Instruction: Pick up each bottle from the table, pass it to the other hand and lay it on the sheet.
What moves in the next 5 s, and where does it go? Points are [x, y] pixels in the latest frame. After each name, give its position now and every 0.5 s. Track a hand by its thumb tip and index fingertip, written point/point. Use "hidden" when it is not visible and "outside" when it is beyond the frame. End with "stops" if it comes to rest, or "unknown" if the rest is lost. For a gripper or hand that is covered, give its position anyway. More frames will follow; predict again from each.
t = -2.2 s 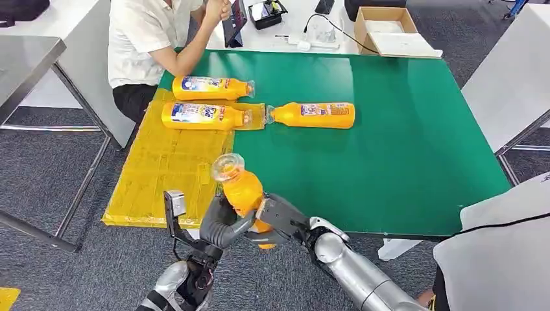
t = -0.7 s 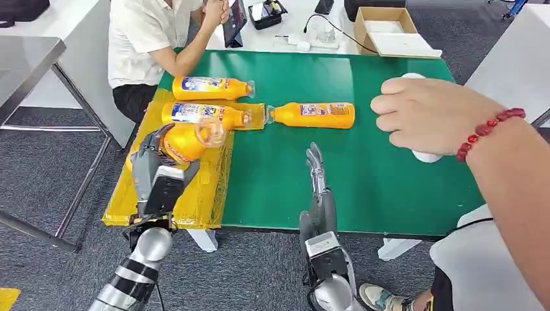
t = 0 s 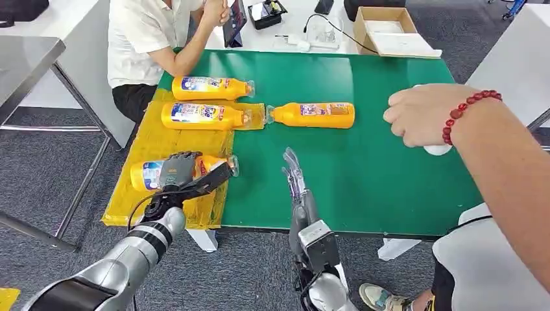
orange detergent bottle: [182, 174] [193, 170] [196, 174] [197, 174] [197, 174] [197, 174] [196, 171] [194, 158] [192, 145] [190, 135] [190, 135]
orange detergent bottle: [313, 115] [313, 115] [313, 115] [313, 115] [315, 136] [318, 162] [320, 182] [320, 181] [319, 180] [319, 178] [318, 175]
left robot hand: [205, 178]/[198, 153] [220, 172]/[211, 150] [235, 175]/[230, 143] [228, 161]/[202, 113] [227, 176]/[195, 126] [228, 199]/[196, 151] [231, 218]/[199, 170] [239, 216]/[207, 168] [248, 215]/[216, 165] [257, 215]/[227, 163] [268, 221]/[243, 164]
right robot hand: [292, 218]/[286, 153] [290, 216]/[284, 156] [290, 221]/[283, 161] [292, 229]/[285, 171] [303, 222]/[310, 171] [316, 212]/[340, 169] [327, 204]/[363, 166] [328, 203]/[358, 163] [329, 203]/[352, 160] [332, 201]/[348, 159] [339, 198]/[349, 164]
seated person's left hand (as seen in image): [223, 5]/[229, 10] [223, 3]/[229, 8] [223, 3]/[228, 8] [225, 10]/[235, 20] [240, 56]/[251, 63] [258, 111]/[268, 115] [268, 145]/[278, 145] [245, 94]/[255, 94] [223, 43]/[231, 43] [207, 1]/[214, 3] [218, 2]/[223, 5]
seated person's right hand (as seen in image): [225, 7]/[229, 13] [225, 4]/[229, 11] [225, 5]/[229, 12] [222, 6]/[232, 15] [214, 24]/[224, 33] [204, 47]/[212, 54] [198, 61]/[204, 66] [203, 42]/[209, 44] [209, 22]/[215, 23] [214, 5]/[220, 6] [222, 5]/[226, 10]
standing person's left hand with red bracelet: [414, 89]/[391, 100] [471, 54]/[450, 59] [517, 15]/[493, 20] outside outside outside outside outside outside outside outside
standing person's right hand: outside outside outside outside outside outside [480, 69]/[454, 53] [467, 73]/[444, 58] [454, 78]/[435, 62] [443, 82]/[426, 67] [458, 67]/[435, 64]

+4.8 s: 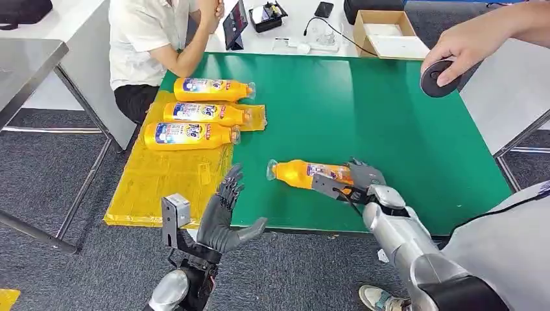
orange detergent bottle: [319, 177] [317, 173] [290, 173] [281, 198] [248, 214] [248, 215] [242, 216] [233, 214] [230, 216] [217, 199] [204, 183]
left robot hand: [266, 220]/[239, 164] [272, 222]/[248, 165] [243, 222]/[204, 169] [239, 235]/[205, 183] [253, 242]/[216, 196] [254, 242]/[217, 196] [247, 227]/[214, 198] [236, 224]/[211, 198] [232, 227]/[211, 200] [225, 214]/[204, 182] [219, 200]/[198, 164]
right robot hand: [338, 198]/[348, 162] [341, 198]/[351, 166] [300, 208]/[319, 180] [283, 234]/[304, 199] [259, 247]/[275, 209] [257, 249]/[274, 210] [252, 249]/[269, 210] [245, 248]/[260, 209] [227, 250]/[244, 194] [245, 241]/[272, 187] [263, 231]/[300, 180]
seated person's left hand (as seen in image): [214, 1]/[219, 3] [223, 3]/[229, 8] [225, 2]/[231, 4] [223, 1]/[230, 3] [223, 1]/[229, 3] [221, 2]/[227, 5] [217, 1]/[223, 3] [213, 1]/[219, 3] [214, 3]/[219, 8] [217, 2]/[222, 7] [219, 2]/[225, 6]
standing person's left hand with red bracelet: outside outside outside outside [548, 77]/[535, 87] outside outside [549, 81]/[539, 90] [549, 76]/[541, 85] [518, 76]/[503, 84] [487, 76]/[465, 82]
standing person's right hand: [439, 83]/[422, 69] [486, 43]/[455, 57] outside outside outside outside outside outside outside outside outside

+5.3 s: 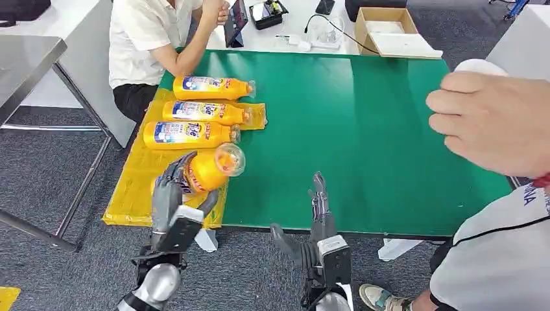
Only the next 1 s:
left robot hand: [215, 192]/[194, 153] [218, 187]/[205, 154] [221, 182]/[216, 156]
right robot hand: [273, 226]/[316, 176] [262, 225]/[302, 173] [250, 225]/[287, 170]
seated person's left hand (as seen in image): [221, 2]/[227, 5] [217, 3]/[222, 8] [212, 4]/[218, 12]
standing person's left hand with red bracelet: [468, 76]/[443, 82] [444, 73]/[419, 81] [420, 71]/[396, 81]

